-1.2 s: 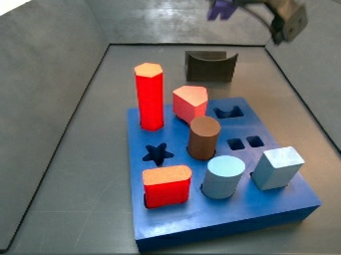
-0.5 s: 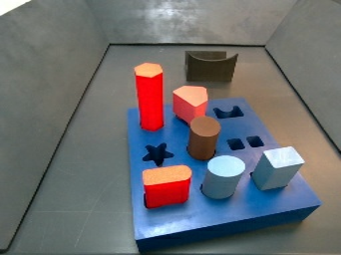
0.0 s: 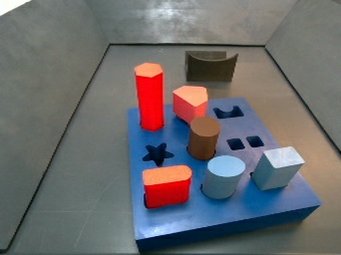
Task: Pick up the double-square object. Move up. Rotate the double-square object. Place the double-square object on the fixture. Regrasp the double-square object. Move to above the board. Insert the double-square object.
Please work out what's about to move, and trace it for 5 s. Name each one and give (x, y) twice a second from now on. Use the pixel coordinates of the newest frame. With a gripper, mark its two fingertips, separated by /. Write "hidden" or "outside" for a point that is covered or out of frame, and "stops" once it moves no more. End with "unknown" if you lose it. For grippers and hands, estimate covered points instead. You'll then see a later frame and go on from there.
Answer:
purple double-square block: hidden hidden hidden hidden (212, 1) (222, 7) (233, 33) (241, 63) (245, 74) (248, 80) (253, 84)
gripper: outside outside outside outside outside outside (250, 11)/(221, 13) (253, 54)/(225, 56) (255, 74)/(229, 76) (256, 77)/(231, 79) (266, 77)/(240, 78)

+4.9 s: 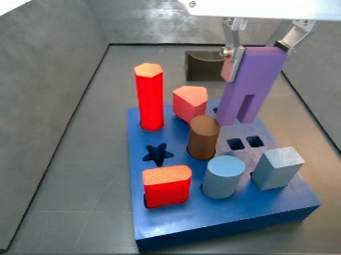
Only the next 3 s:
purple double-square block: (250, 85) (261, 89) (270, 99) (269, 106) (263, 112) (258, 117) (254, 122)
gripper: (264, 77)/(238, 79) (272, 80)/(247, 82) (281, 93)/(257, 96) (280, 98)/(257, 101) (273, 104)/(250, 107) (270, 108)/(247, 111) (268, 111)/(244, 114)

